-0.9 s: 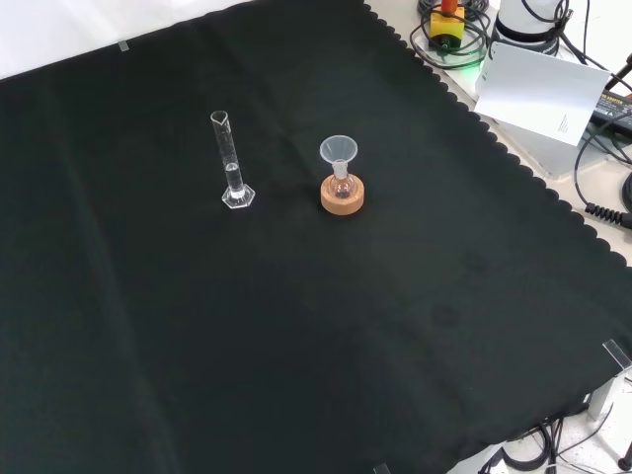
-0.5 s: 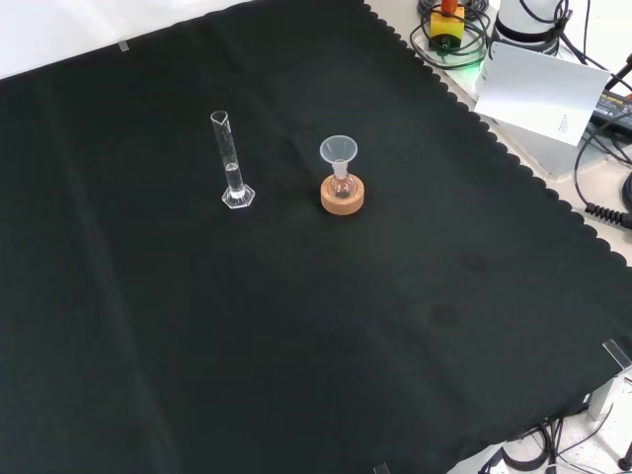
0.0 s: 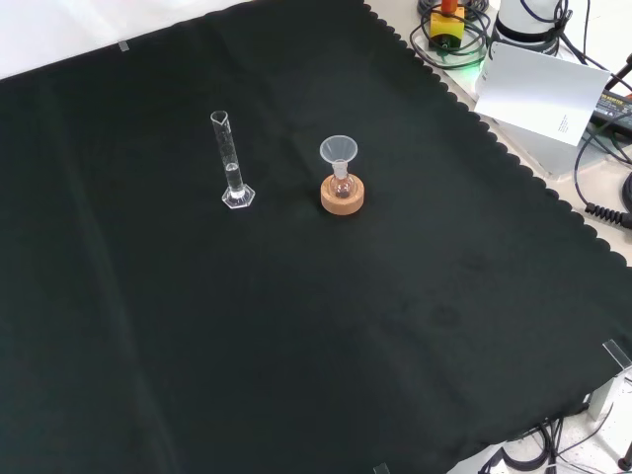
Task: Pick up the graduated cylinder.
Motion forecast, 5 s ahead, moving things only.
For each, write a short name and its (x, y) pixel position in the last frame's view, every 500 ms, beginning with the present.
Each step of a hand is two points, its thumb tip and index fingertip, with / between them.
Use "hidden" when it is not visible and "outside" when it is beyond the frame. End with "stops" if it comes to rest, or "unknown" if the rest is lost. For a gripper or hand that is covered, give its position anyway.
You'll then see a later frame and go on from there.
white five-fingered robot hand: outside outside outside (258, 85)/(196, 74) (252, 85)/(188, 71) (246, 93)/(180, 77) (245, 101)/(180, 85) (248, 116)/(184, 102) (250, 132)/(193, 123) (249, 144)/(194, 138) (252, 152)/(196, 150)

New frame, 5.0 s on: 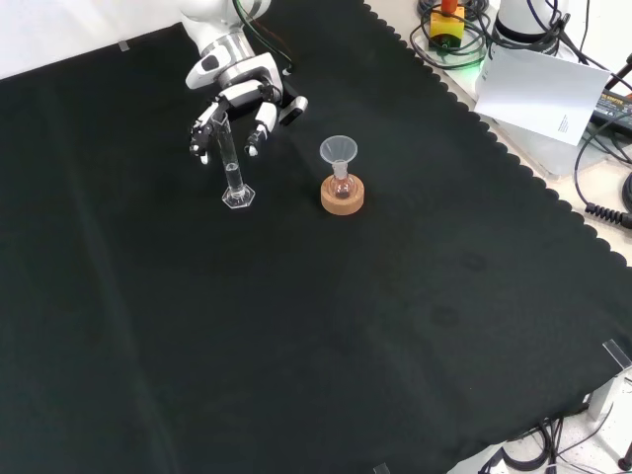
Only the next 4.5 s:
white five-fingered robot hand: (252, 152)/(196, 150) (250, 156)/(198, 155) (248, 160)/(201, 161) (246, 163)/(205, 165) (247, 163)/(209, 165) (242, 162)/(210, 164) (243, 164)/(212, 166) (244, 164)/(212, 165) (244, 164)/(216, 165) (243, 160)/(219, 161)

